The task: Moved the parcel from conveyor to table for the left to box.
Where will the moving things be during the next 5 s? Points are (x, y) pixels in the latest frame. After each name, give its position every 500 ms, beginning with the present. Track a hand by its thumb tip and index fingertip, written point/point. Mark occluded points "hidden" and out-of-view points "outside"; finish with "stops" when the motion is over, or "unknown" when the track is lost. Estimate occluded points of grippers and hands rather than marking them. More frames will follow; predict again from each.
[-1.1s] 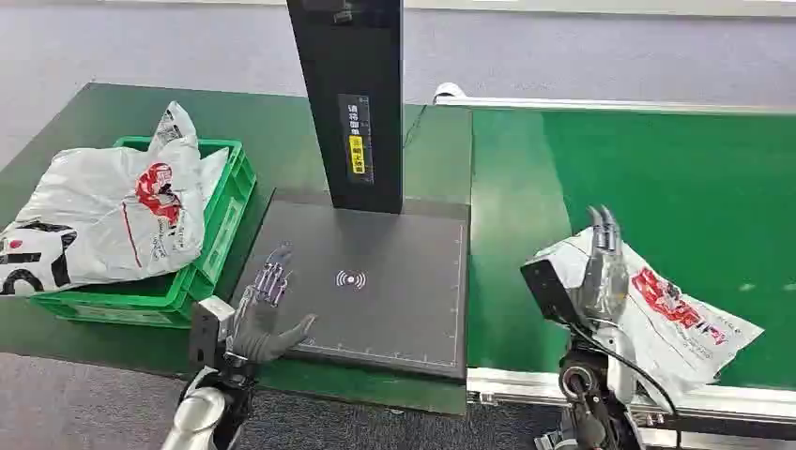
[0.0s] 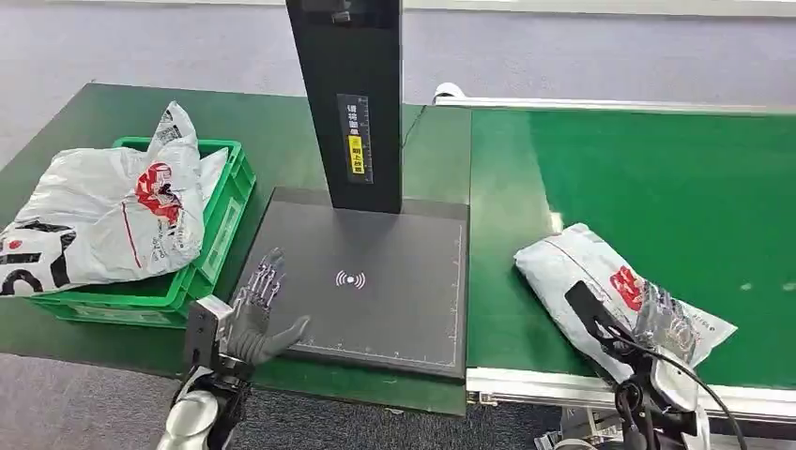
white plastic parcel with red print: (617, 302) (597, 298) (572, 296) (572, 287) (549, 270) (486, 270) (410, 281) (365, 289) (356, 293) (358, 283) (363, 285)
left robot hand: (307, 318)/(280, 249) (308, 312)/(281, 244) (310, 312)/(281, 245) (300, 319)/(269, 250) (286, 317)/(253, 245) (286, 306)/(252, 233) (293, 294)/(259, 220) (298, 288)/(264, 216) (302, 290)/(269, 221) (359, 348)/(350, 259) (377, 352)/(399, 295)
right robot hand: (612, 321)/(645, 283) (585, 333)/(592, 298) (566, 333)/(573, 311) (572, 304)/(586, 275) (551, 265)/(566, 233) (488, 263)/(494, 234) (414, 282)/(411, 254) (375, 295)/(372, 255) (377, 302)/(384, 234) (402, 283)/(442, 205) (405, 286)/(445, 208)

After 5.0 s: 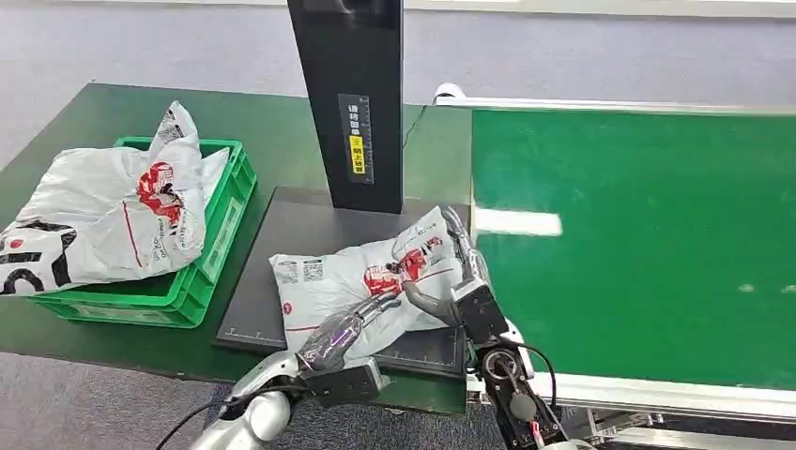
white plastic parcel with red print: (363, 285) (355, 276) (342, 281) (332, 264) (275, 198) (209, 156) (166, 147) (148, 167) (144, 180) stops
left robot hand: (377, 352)/(399, 295) (360, 326)/(370, 288) (340, 312)/(347, 286) (320, 303)/(326, 272) (245, 262)/(240, 234) (179, 234)/(174, 203) (149, 209)/(141, 182) (151, 202)/(134, 178) (161, 201)/(142, 179) (166, 197)/(129, 156) (86, 193)/(48, 188)
right robot hand: (405, 286)/(445, 208) (417, 298)/(461, 221) (423, 298)/(468, 224) (429, 298)/(474, 221) (432, 292)/(480, 218) (426, 294)/(474, 219) (422, 296)/(468, 221) (419, 296)/(462, 220) (415, 293)/(456, 217) (414, 295)/(456, 220) (421, 293)/(467, 218)

